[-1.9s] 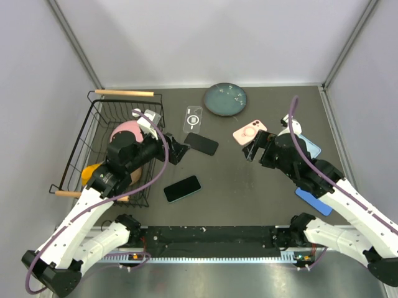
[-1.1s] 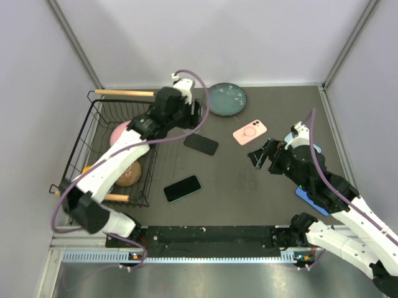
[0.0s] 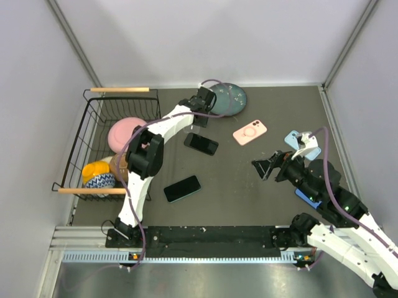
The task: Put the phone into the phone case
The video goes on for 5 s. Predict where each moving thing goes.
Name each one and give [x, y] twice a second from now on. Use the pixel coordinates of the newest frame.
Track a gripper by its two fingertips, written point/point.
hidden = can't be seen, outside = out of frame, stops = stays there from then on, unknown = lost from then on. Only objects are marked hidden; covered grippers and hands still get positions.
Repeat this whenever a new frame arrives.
clear phone case: [193, 119] [193, 119] hidden hidden hidden hidden [225, 166] [227, 168] [230, 171] stops
robot's left gripper: [194, 123]/[200, 124] [196, 126]/[203, 128] [197, 127]/[203, 129] [198, 130]/[202, 130] [200, 130]/[200, 130] [208, 120]/[208, 120] [221, 167]/[221, 167] [232, 179]/[232, 179] [227, 178]/[240, 183] [203, 166]/[215, 182] [190, 169]/[199, 187]
robot's right gripper: [252, 160]/[270, 157] [250, 161]/[268, 158] [255, 161]/[272, 158] [257, 162]/[274, 159] [257, 162]/[274, 159] [259, 162]/[276, 161] [267, 165]/[283, 166] [270, 168]/[286, 170] [271, 169]/[287, 171] [275, 170]/[291, 173] [276, 171]/[293, 172]

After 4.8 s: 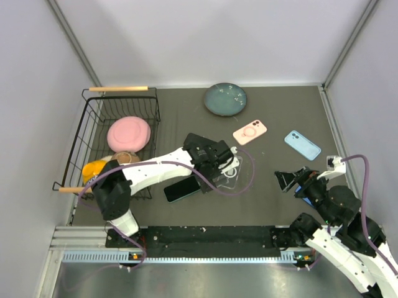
black phone with teal edge: [182, 189] [182, 189] [182, 189] [182, 189] [182, 189] [189, 192] [196, 191] [203, 190] [211, 187] [223, 182] [233, 175]
robot's left gripper: [196, 168]/[205, 187] [185, 168]/[194, 185] [185, 178]/[193, 194] [187, 177]/[194, 193] [188, 179]/[194, 192] [191, 181]/[201, 190] [199, 180]/[210, 184] [205, 180]/[217, 180] [205, 180]/[217, 179] [202, 174]/[218, 174] [212, 166]/[212, 166]
robot's right gripper: [276, 170]/[293, 172] [277, 171]/[293, 173] [277, 172]/[293, 173] [277, 172]/[293, 173] [276, 172]/[293, 173] [250, 178]/[263, 179] [227, 187]/[236, 189] [213, 190]/[219, 192] [212, 191]/[215, 192] [221, 188]/[221, 188] [238, 178]/[238, 178]

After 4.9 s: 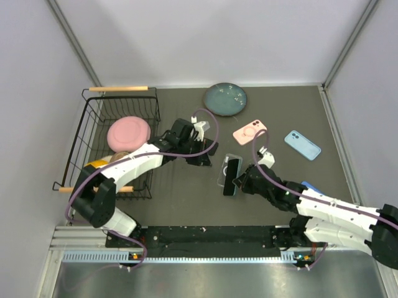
clear phone case: [230, 171] [230, 171] [229, 174] [228, 175] [228, 175] [230, 177] [230, 177] [230, 178] stops
black phone with teal edge: [231, 177] [238, 170] [235, 169] [233, 171] [233, 173] [232, 175] [232, 176] stops
robot's left gripper: [211, 165]/[211, 165] [216, 173]/[216, 173] [223, 184]/[223, 184] [219, 178]/[219, 178] [210, 175]/[210, 175] [218, 180]/[218, 180] [216, 186]/[216, 186] [221, 190]/[221, 190] [220, 191]/[220, 191] [214, 184]/[219, 185] [216, 173]/[225, 174]
robot's right gripper: [235, 181]/[235, 181] [242, 172]/[242, 172] [239, 171]/[239, 171] [237, 172]/[237, 172] [238, 177]/[238, 177] [237, 178]/[237, 178] [237, 178]/[237, 178] [237, 179]/[237, 179] [237, 179]/[237, 179] [238, 181]/[248, 185] [236, 179]/[250, 182]

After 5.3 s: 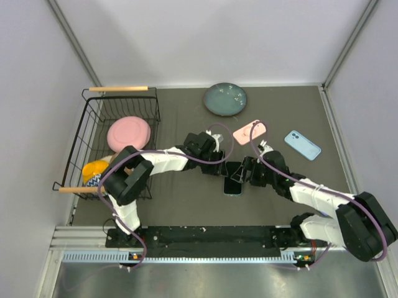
clear phone case: [233, 179] [233, 179] [232, 180] [231, 182] [230, 182] [230, 180] [235, 174] [235, 168] [232, 170] stops
black phone with teal edge: [233, 178] [233, 178] [231, 180] [231, 181] [229, 181] [230, 180] [235, 173] [234, 168] [232, 170] stops
robot's left gripper: [219, 174]/[227, 175] [221, 172]/[228, 173] [222, 174]/[225, 174] [222, 178]/[224, 177] [220, 178]/[223, 178] [219, 179]/[222, 179] [206, 162]/[214, 163] [210, 161]/[216, 167] [222, 167]/[226, 173] [230, 170]/[230, 170] [229, 168]/[230, 168]
robot's right gripper: [233, 177]/[246, 179] [229, 175]/[242, 178] [230, 172]/[239, 176] [231, 175]/[236, 178] [233, 176]/[234, 176] [234, 177]/[234, 177] [239, 170]/[239, 170] [240, 163]/[240, 163] [238, 166]/[238, 166] [238, 167]/[238, 167] [239, 183]/[239, 180]

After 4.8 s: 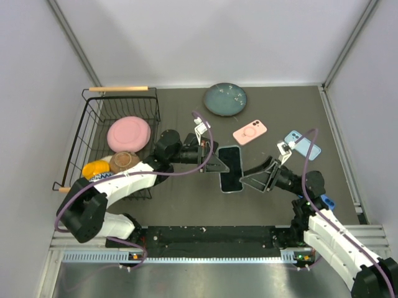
clear phone case: [231, 169] [230, 168] [229, 166] [228, 168] [225, 173] [224, 181] [225, 184] [225, 183] [224, 183] [225, 179] [226, 177]
black phone with teal edge: [231, 169] [230, 168] [229, 166] [228, 168] [225, 173] [224, 181] [225, 184] [225, 183] [224, 183] [225, 179] [226, 177]
robot's left gripper: [229, 169]/[229, 169] [229, 167]/[229, 167] [229, 165]/[229, 166] [227, 166]/[228, 166] [223, 175]/[223, 175] [221, 184]/[221, 184] [223, 183]/[223, 183] [223, 183]/[223, 183] [222, 183]/[223, 183] [224, 179]/[224, 179] [208, 161]/[220, 170]
robot's right gripper: [240, 178]/[239, 174] [239, 184]/[239, 181] [239, 183]/[239, 182] [238, 182]/[238, 182] [239, 177]/[240, 173] [234, 169]/[236, 165] [233, 167]/[234, 163] [233, 164]/[233, 164] [228, 169]/[232, 165] [229, 174]/[230, 174] [232, 173]/[232, 173]

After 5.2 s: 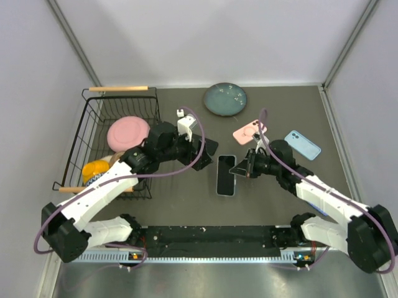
light blue phone case: [302, 145] [302, 145] [302, 145] [302, 145] [302, 145] [302, 145] [302, 145] [301, 145] [295, 144] [276, 148] [249, 151]
robot's left gripper: [197, 151]/[213, 161] [183, 148]/[202, 156] [179, 149]/[197, 156] [183, 153]/[199, 161] [188, 156]/[203, 165] [188, 155]/[203, 164] [188, 157]/[203, 166] [188, 157]/[203, 166] [187, 157]/[202, 165] [180, 157]/[195, 164] [171, 153]/[188, 159]
robot's right gripper: [231, 171]/[231, 171] [233, 169]/[233, 169] [234, 169]/[238, 170] [242, 156]/[245, 156] [275, 126]/[286, 131] [293, 132]/[304, 133] [304, 132]/[313, 131] [299, 138]/[307, 137] [302, 137]/[302, 137] [292, 141]/[292, 141] [237, 157]/[237, 157]

